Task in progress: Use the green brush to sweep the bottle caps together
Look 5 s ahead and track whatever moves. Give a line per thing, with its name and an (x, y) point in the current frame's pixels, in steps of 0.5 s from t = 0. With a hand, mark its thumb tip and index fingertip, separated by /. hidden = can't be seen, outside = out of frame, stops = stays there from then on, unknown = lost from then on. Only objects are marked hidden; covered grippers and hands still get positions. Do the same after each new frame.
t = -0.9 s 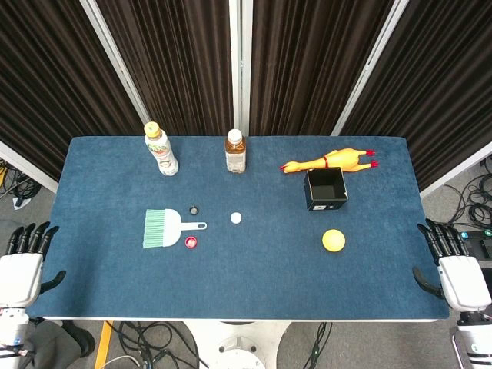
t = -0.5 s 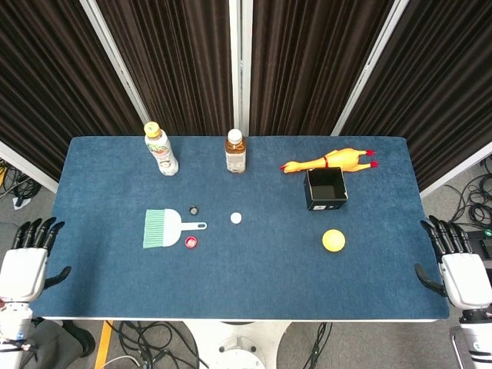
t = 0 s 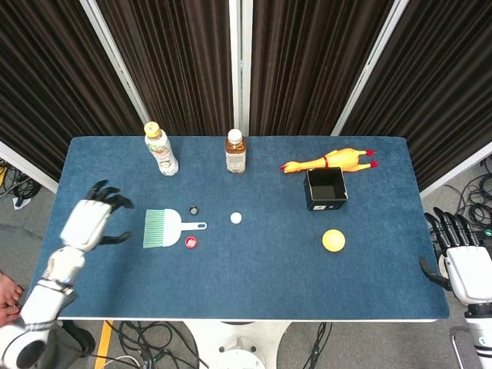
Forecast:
green brush: (169, 228) (169, 228) (169, 228) (169, 228) (169, 228) (168, 228) (170, 222) (172, 218) (183, 208) (213, 215) (241, 222)
left robot hand: (128, 234)/(132, 206) (183, 234)/(189, 211) (181, 233)/(191, 213) (184, 231)/(194, 213) (187, 229)/(196, 213) (189, 230)/(197, 215) (187, 225)/(197, 211) (188, 216)/(190, 202) (195, 205)/(198, 191) (226, 215)/(230, 201) (253, 224)/(258, 210)
right robot hand: (421, 259)/(426, 214) (427, 261)/(434, 217) (426, 261)/(431, 218) (428, 262)/(434, 218) (431, 262)/(438, 218) (433, 263)/(441, 218) (434, 263)/(441, 218) (433, 264)/(440, 220) (435, 265)/(442, 221) (434, 266)/(442, 221) (440, 268)/(450, 224)

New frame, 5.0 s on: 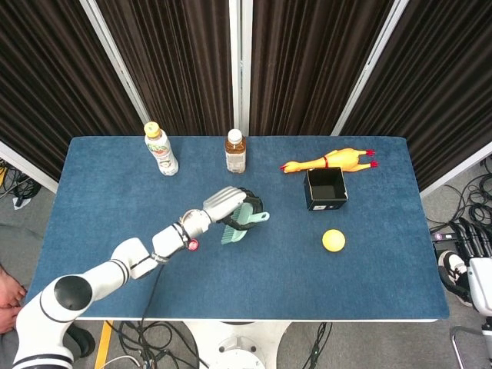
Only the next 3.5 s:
green brush: (241, 222) (199, 218) (180, 239) (201, 240) (222, 227) (238, 220) (214, 208) (161, 235)
red bottle cap: (192, 244) (192, 244) (192, 244) hidden hidden hidden (228, 224) (228, 224)
left robot hand: (253, 224)/(258, 210) (209, 218)/(211, 201) (189, 234)/(187, 218) (210, 234)/(206, 219) (232, 221)/(228, 206) (248, 215)/(243, 201) (224, 207)/(221, 189) (175, 245)/(183, 229)
right robot hand: (440, 268)/(450, 224) (427, 264)/(434, 219) (427, 264)/(433, 219) (428, 264)/(434, 220) (430, 264)/(437, 220) (433, 266)/(441, 221) (433, 265)/(441, 221) (426, 264)/(432, 220)

